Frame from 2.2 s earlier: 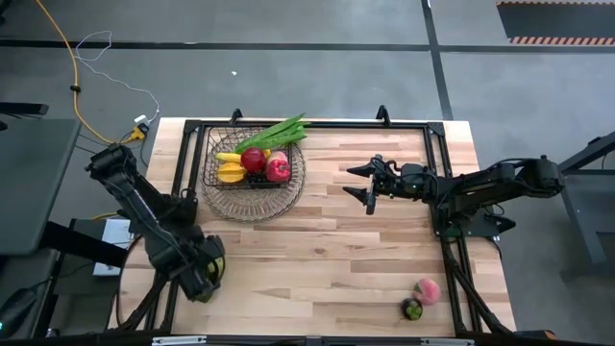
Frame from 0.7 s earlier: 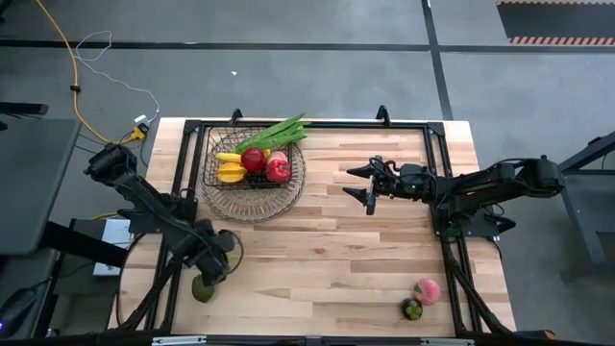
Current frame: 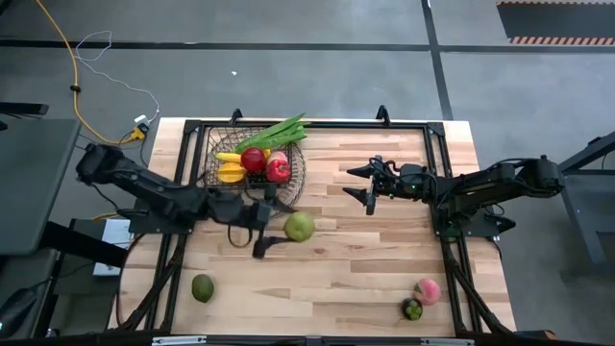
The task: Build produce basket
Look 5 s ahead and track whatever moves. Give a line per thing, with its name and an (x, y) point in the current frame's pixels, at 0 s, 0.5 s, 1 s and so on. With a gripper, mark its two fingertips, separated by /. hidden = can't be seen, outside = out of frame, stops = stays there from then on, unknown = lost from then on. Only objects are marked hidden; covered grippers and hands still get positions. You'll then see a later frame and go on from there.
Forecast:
light green pear: (299, 227) (287, 200) (287, 200) (284, 194) (237, 150) (231, 148) (231, 149) (229, 157) (223, 172) stops
robot's left gripper: (299, 215)/(296, 238) (287, 192)/(285, 213) (287, 191)/(285, 212) (283, 185)/(283, 206) (229, 149)/(248, 155) (222, 148)/(242, 153) (222, 148)/(242, 154) (218, 146)/(243, 153) (218, 146)/(243, 152) (220, 146)/(245, 153) (279, 198)/(270, 225)
robot's right gripper: (343, 188)/(346, 172) (343, 198)/(343, 181) stops

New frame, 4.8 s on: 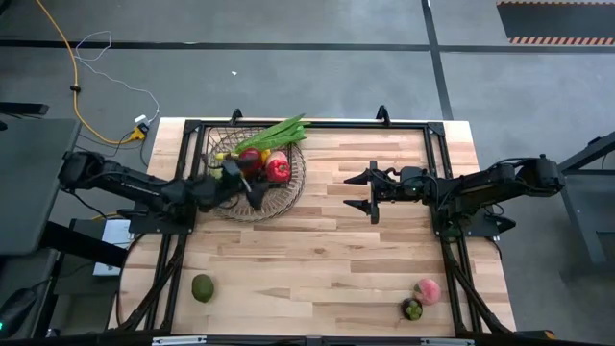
dark green avocado: (203, 287) (203, 287) (203, 287) (203, 287) (203, 287) (203, 287) (203, 287) (203, 287) (203, 287) (208, 282) (234, 258)
robot's left gripper: (263, 158)/(276, 178) (279, 193)/(273, 219) (280, 190)/(274, 217) (282, 208)/(275, 235) (233, 245)/(235, 268) (216, 268)/(221, 293) (205, 273)/(210, 299) (202, 276)/(204, 302) (199, 274)/(199, 301) (196, 275)/(196, 297) (224, 266)/(223, 289)

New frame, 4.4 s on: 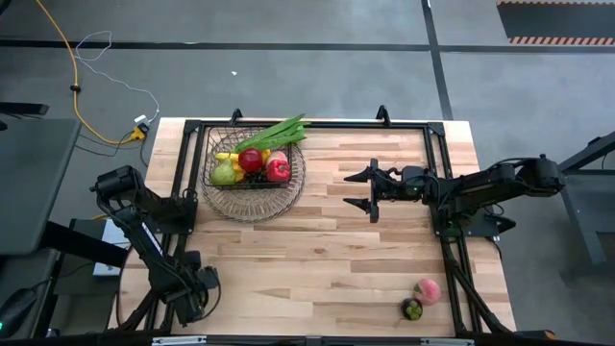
dark green avocado: (203, 287) (229, 263) (255, 238) (281, 213) (267, 210) (255, 206) (252, 198) (250, 193) (246, 173) (248, 167) (248, 165)
robot's left gripper: (196, 275)/(197, 299) (211, 270)/(210, 293) (286, 239)/(282, 263) (292, 203)/(292, 227) (279, 199)/(278, 223) (266, 194)/(266, 219) (264, 186)/(265, 210) (263, 184)/(265, 208) (246, 157)/(260, 172) (248, 155)/(264, 167) (250, 154)/(266, 167)

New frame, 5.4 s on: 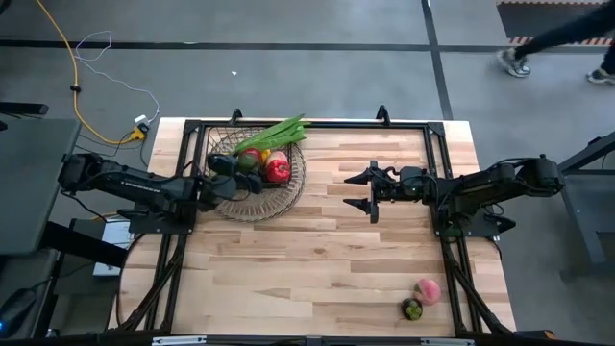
bright green lime: hidden hidden hidden hidden hidden hidden (294, 135) (300, 137) (308, 137) (328, 133) (347, 136)
robot's left gripper: (242, 151)/(261, 162) (249, 150)/(267, 163) (249, 165)/(263, 187) stops
robot's right gripper: (343, 199)/(344, 182) (343, 199)/(344, 182) (343, 185)/(348, 170) (333, 156)/(335, 154) (308, 129)/(308, 129) (293, 124)/(293, 124) (295, 127)/(295, 127) (307, 133)/(307, 133) (324, 146)/(324, 146) (338, 140)/(338, 140) (334, 124)/(334, 124)

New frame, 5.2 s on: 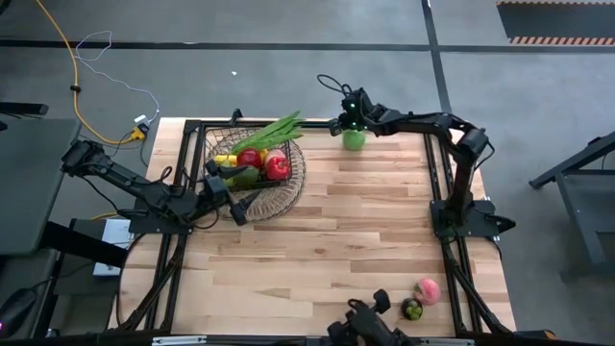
bright green lime: (354, 138) (358, 152) (362, 166) (357, 158) (369, 144) (381, 150) (382, 153) (383, 155) (385, 160) (350, 182) (346, 188)
robot's left gripper: (249, 167)/(262, 189) (249, 166)/(262, 188) (249, 166)/(262, 189) (249, 166)/(262, 188) (249, 166)/(262, 188) (249, 166)/(262, 188) (249, 166)/(262, 188) (249, 166)/(262, 188) (249, 167)/(262, 189) (255, 176)/(264, 200) (258, 179)/(265, 204)
robot's right gripper: (338, 121)/(338, 121) (353, 137)/(353, 137) (370, 154)/(370, 154) (368, 159)/(368, 159) (360, 152)/(368, 146) (373, 142)/(393, 133) (367, 152)/(386, 144) (364, 155)/(382, 147) (375, 161)/(389, 152) (346, 182)/(354, 172) (345, 197)/(347, 181)

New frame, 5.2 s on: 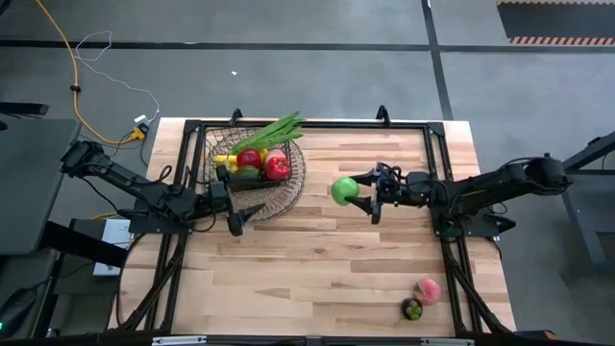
bright green lime: (345, 190) (318, 169) (272, 153) (264, 146) (267, 147) stops
robot's left gripper: (258, 179)/(265, 204) (257, 177)/(264, 202) (257, 176)/(264, 202) (257, 176)/(264, 202) (257, 176)/(264, 202) (257, 176)/(264, 202) (259, 176)/(266, 201) (284, 175)/(289, 198) (286, 177)/(289, 201) stops
robot's right gripper: (345, 197)/(347, 181) (319, 176)/(325, 161) (273, 159)/(278, 144) (262, 152)/(269, 136) (262, 153)/(271, 134) (291, 169)/(298, 148) (341, 193)/(344, 171) (347, 195)/(349, 173) (347, 195)/(349, 173) (346, 195)/(349, 175) (346, 206)/(353, 191)

